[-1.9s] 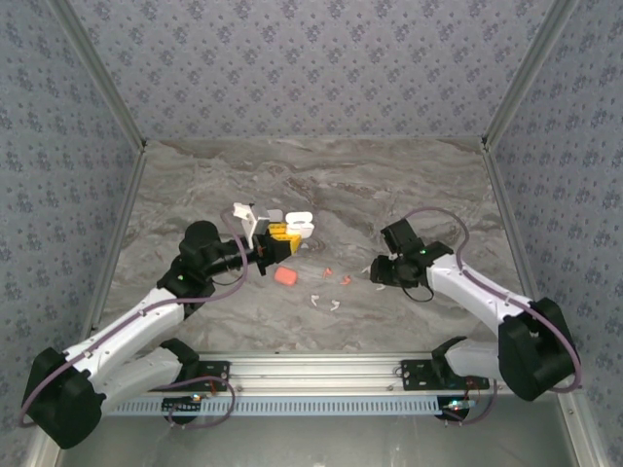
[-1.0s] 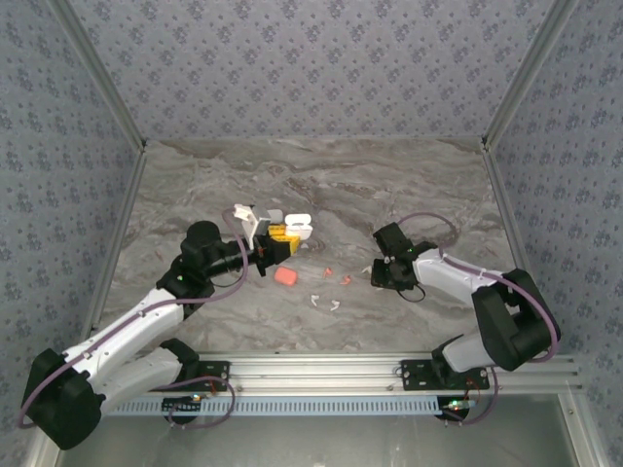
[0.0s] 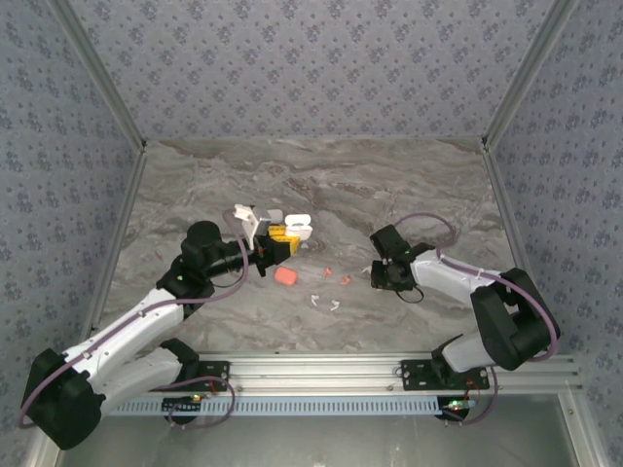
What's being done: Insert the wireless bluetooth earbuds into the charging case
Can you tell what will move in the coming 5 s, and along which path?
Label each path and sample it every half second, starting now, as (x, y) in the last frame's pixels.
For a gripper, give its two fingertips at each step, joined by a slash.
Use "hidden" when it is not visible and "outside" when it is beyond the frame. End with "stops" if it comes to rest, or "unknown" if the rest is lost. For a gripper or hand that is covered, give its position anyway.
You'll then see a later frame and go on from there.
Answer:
white charging case: (299, 228) (298, 228) (298, 229) (308, 233) (318, 237) (318, 237) (318, 238) (319, 239) (319, 238) (317, 232) (315, 229)
robot's left gripper: (295, 234)/(298, 238) (295, 234)/(297, 238) (295, 235)/(297, 238) (306, 242)/(308, 245) (315, 244)/(317, 247) (316, 244)/(317, 248) (316, 244)/(317, 248) (317, 246)/(318, 250) (318, 247)/(320, 251) (312, 234)/(314, 240) (312, 234)/(314, 240)
robot's right gripper: (378, 281)/(388, 282) (380, 282)/(387, 283) (379, 267)/(385, 266) (354, 226)/(360, 221) (332, 223)/(336, 217) (329, 226)/(333, 220) (325, 234)/(329, 227) (320, 235)/(328, 220) (338, 208)/(355, 194) (335, 220)/(352, 212) (322, 222)/(337, 216)

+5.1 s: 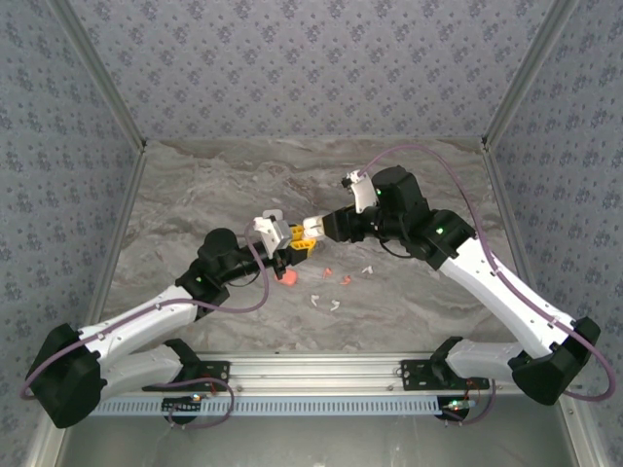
white charging case: (315, 229) (315, 229) (315, 228) (315, 227) (315, 227) (314, 227) (312, 227) (307, 231) (300, 234) stops
white earbud: (320, 230) (320, 230) (321, 229) (321, 228) (321, 228) (320, 228) (319, 228) (313, 231) (307, 234) stops
robot's left gripper: (312, 234)/(314, 240) (312, 235)/(314, 240) (312, 234)/(314, 239) (312, 234)/(314, 239) (311, 233)/(314, 239) (311, 232)/(314, 237) (310, 231)/(313, 236) (298, 239)/(301, 244) stops
robot's right gripper: (323, 222)/(336, 216) (325, 221)/(333, 218) (328, 224)/(336, 220) (323, 223)/(336, 217) (321, 224)/(332, 220) (325, 227)/(337, 222) (338, 223)/(352, 218) (361, 259)/(376, 258) (368, 262)/(380, 264) (365, 267)/(375, 268) (367, 269)/(374, 269)

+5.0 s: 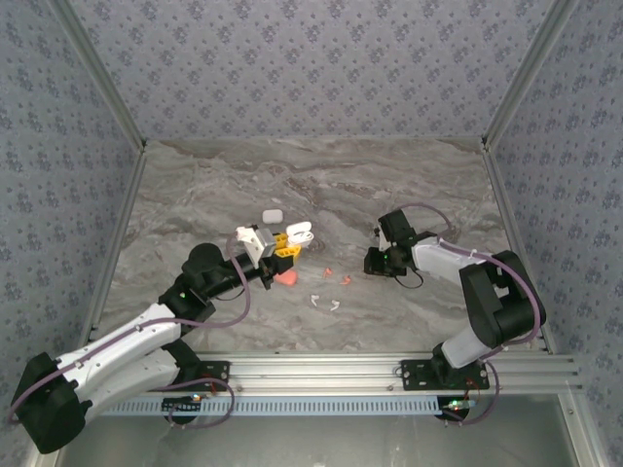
white charging case: (300, 235) (301, 235) (307, 238) (314, 240) (314, 242) (313, 242) (316, 239) stops
white earbud: (307, 235) (307, 235) hidden hidden hidden hidden hidden (325, 236) (324, 235) hidden hidden
robot's left gripper: (296, 242)/(299, 246) (296, 242)/(299, 246) (304, 246)/(307, 251) (313, 246)/(315, 251) (314, 248)/(316, 253) (314, 248)/(316, 253) (314, 248)/(316, 252) (315, 242)/(317, 247) stops
robot's right gripper: (367, 269)/(374, 269) (368, 264)/(374, 265) (360, 236)/(366, 233) (322, 237)/(327, 231) (317, 239)/(322, 232) (313, 245)/(318, 237) (315, 239)/(328, 222) (334, 231)/(356, 217) (319, 233)/(336, 224) (316, 236)/(327, 225) (320, 238)/(330, 227)

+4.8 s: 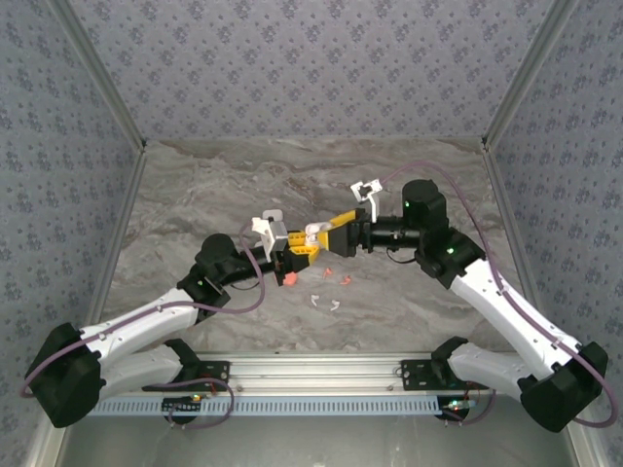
white charging case: (318, 235) (318, 239) (311, 229) (303, 219) stops
robot's left gripper: (316, 241)/(318, 246) (316, 242)/(318, 247) (307, 232)/(311, 235) (299, 220)/(303, 219) (304, 219)/(307, 218) (293, 216)/(306, 214) (267, 198)/(286, 198) (205, 227)/(240, 223) (181, 247)/(217, 241) stops
robot's right gripper: (318, 236)/(328, 226) (323, 241)/(337, 229) (366, 228)/(395, 225) (371, 239)/(406, 238) (372, 245)/(406, 244) (372, 247)/(406, 246) (358, 258)/(388, 254) (314, 278)/(343, 262) (278, 284)/(301, 261) (284, 291)/(301, 270) (285, 287)/(295, 273)

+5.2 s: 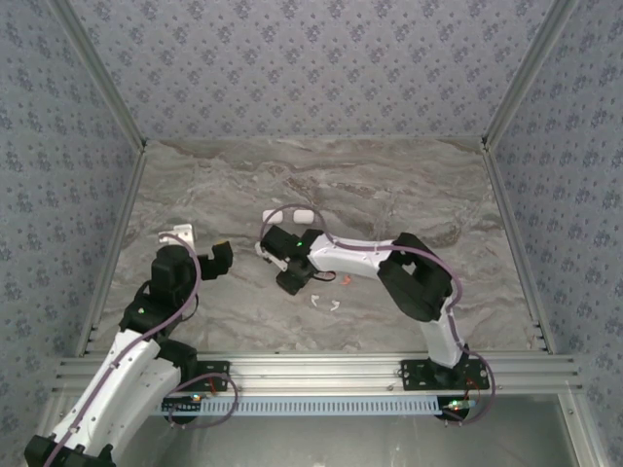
coral charging case: hidden (306, 240) hidden hidden hidden (308, 213) (304, 211) (307, 220) (309, 223) (310, 220) (307, 226)
robot's left gripper: (188, 248)/(223, 243) (221, 229)/(250, 229) (265, 208)/(277, 211) (294, 218)/(302, 222) (305, 219)/(310, 223) (307, 219)/(310, 221) (302, 214)/(305, 216) (302, 223)/(304, 228) (305, 226)/(307, 232) (306, 227)/(308, 232) (301, 232)/(303, 237)
robot's right gripper: (291, 284)/(301, 272) (308, 249)/(320, 235) (325, 228)/(335, 211) (319, 226)/(329, 207) (315, 227)/(324, 208) (311, 226)/(320, 207) (318, 233)/(341, 194) (325, 233)/(345, 202) (317, 227)/(336, 198) (321, 212)/(341, 188) (338, 213)/(360, 192)

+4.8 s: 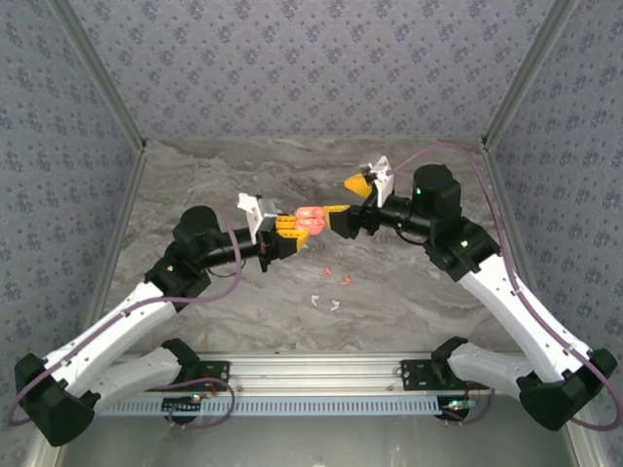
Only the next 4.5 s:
coral charging case: (311, 220) (301, 234) (297, 236) (297, 238) (297, 237) (297, 237) (298, 237) (306, 239) (313, 245) (312, 244)
robot's left gripper: (305, 227)/(307, 232) (296, 241)/(298, 246) (293, 243)/(295, 248) (293, 244)/(295, 250) (292, 244)/(295, 249) (292, 244)/(295, 249) (293, 244)/(295, 250) (301, 245)/(303, 250) (309, 251)/(311, 255) (310, 249)/(312, 253)
robot's right gripper: (325, 209)/(346, 185) (344, 227)/(369, 221) (341, 267)/(359, 266) (339, 275)/(353, 274) (343, 277)/(354, 276) (346, 279)/(354, 278) (348, 268)/(354, 267) (353, 223)/(360, 218) (330, 222)/(334, 214) (324, 230)/(328, 222)

